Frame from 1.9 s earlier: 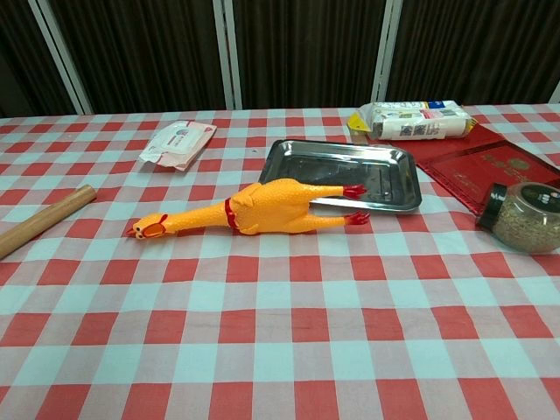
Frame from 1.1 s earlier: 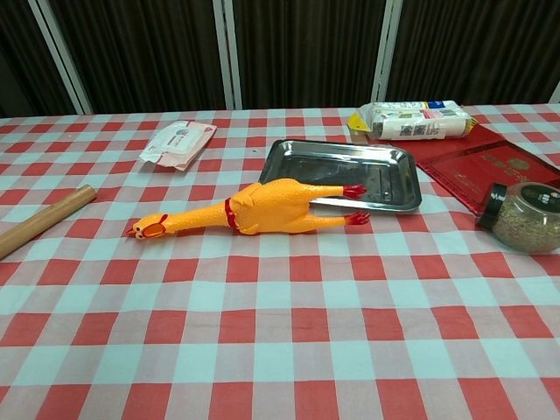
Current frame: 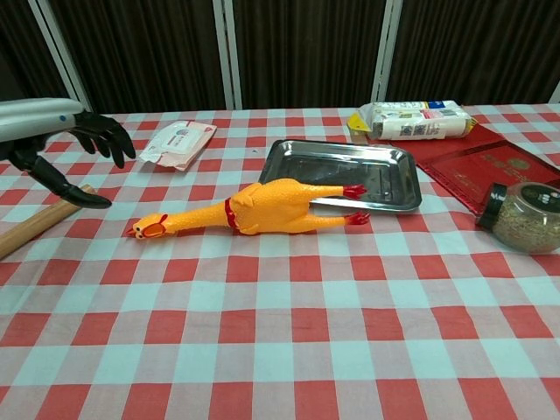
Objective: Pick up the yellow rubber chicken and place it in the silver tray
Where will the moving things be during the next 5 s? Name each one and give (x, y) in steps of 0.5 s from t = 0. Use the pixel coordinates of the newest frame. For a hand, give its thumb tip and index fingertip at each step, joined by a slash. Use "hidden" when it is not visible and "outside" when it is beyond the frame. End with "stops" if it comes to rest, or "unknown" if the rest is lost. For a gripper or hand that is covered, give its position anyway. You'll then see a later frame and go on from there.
yellow rubber chicken: (257, 211) (257, 211) (257, 211) (257, 210) (260, 203) (269, 179) (270, 147) (272, 117) (296, 111) (335, 109) (370, 108)
left robot hand: (109, 204)/(133, 157) (171, 229)/(182, 186) (203, 229)/(202, 196) (224, 225)/(217, 200) (230, 219)/(223, 193) (234, 194)/(227, 167) (229, 160)/(224, 129) (223, 122)/(225, 85) (246, 108)/(254, 68) (285, 106)/(292, 66) (318, 108)/(321, 68)
right robot hand: outside outside outside outside outside outside outside outside (531, 118)/(478, 26) (463, 126)/(417, 45) (421, 134)/(385, 61)

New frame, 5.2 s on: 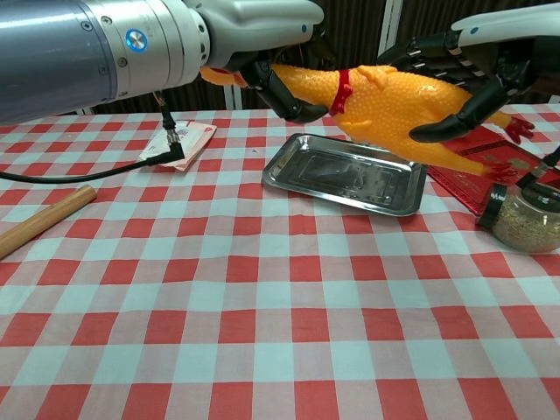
yellow rubber chicken: (379, 108) (382, 119) (381, 122) (383, 125) (386, 133) (383, 130) (384, 121) (384, 120) (386, 123) (391, 124) (395, 118)
left robot hand: (326, 109)/(328, 69) (332, 118)/(335, 74) (330, 120)/(332, 76) (325, 119)/(328, 76) (323, 118)/(323, 79) (321, 122)/(321, 84) (322, 122)/(322, 82) (322, 117)/(321, 78) (324, 114)/(322, 76) (328, 117)/(326, 79) (329, 116)/(328, 77)
right robot hand: (411, 134)/(378, 61) (408, 143)/(377, 76) (405, 144)/(399, 81) (407, 145)/(402, 79) (416, 158)/(404, 85) (416, 155)/(404, 82) (414, 140)/(406, 74) (425, 147)/(402, 72) (433, 153)/(405, 74) (428, 147)/(417, 76) (427, 134)/(418, 68)

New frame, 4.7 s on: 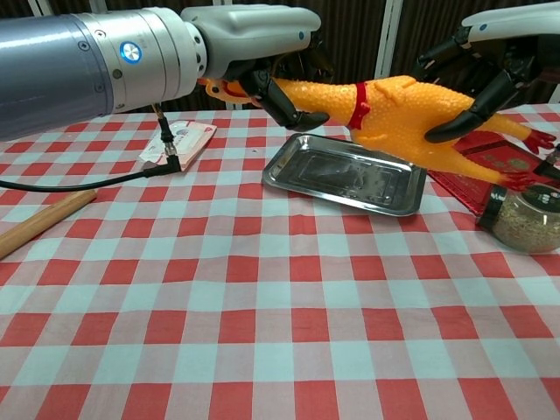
yellow rubber chicken: (394, 119) (396, 116) (391, 115) (371, 124) (350, 121) (338, 132) (343, 144) (327, 157) (329, 165) stops
left robot hand: (328, 116)/(327, 78) (330, 115)/(328, 77) (327, 110)/(324, 72) (310, 118)/(306, 82) (297, 121)/(290, 90) (293, 134)/(284, 109) (302, 149)/(292, 126) (301, 158)/(298, 111) (290, 139)/(281, 72) (219, 117)/(212, 39) outside
right robot hand: (426, 136)/(417, 70) (427, 132)/(420, 66) (452, 154)/(405, 64) (492, 132)/(454, 41) (531, 128)/(492, 35) (558, 129)/(517, 31) (558, 124)/(533, 23) (558, 121)/(533, 19) outside outside outside

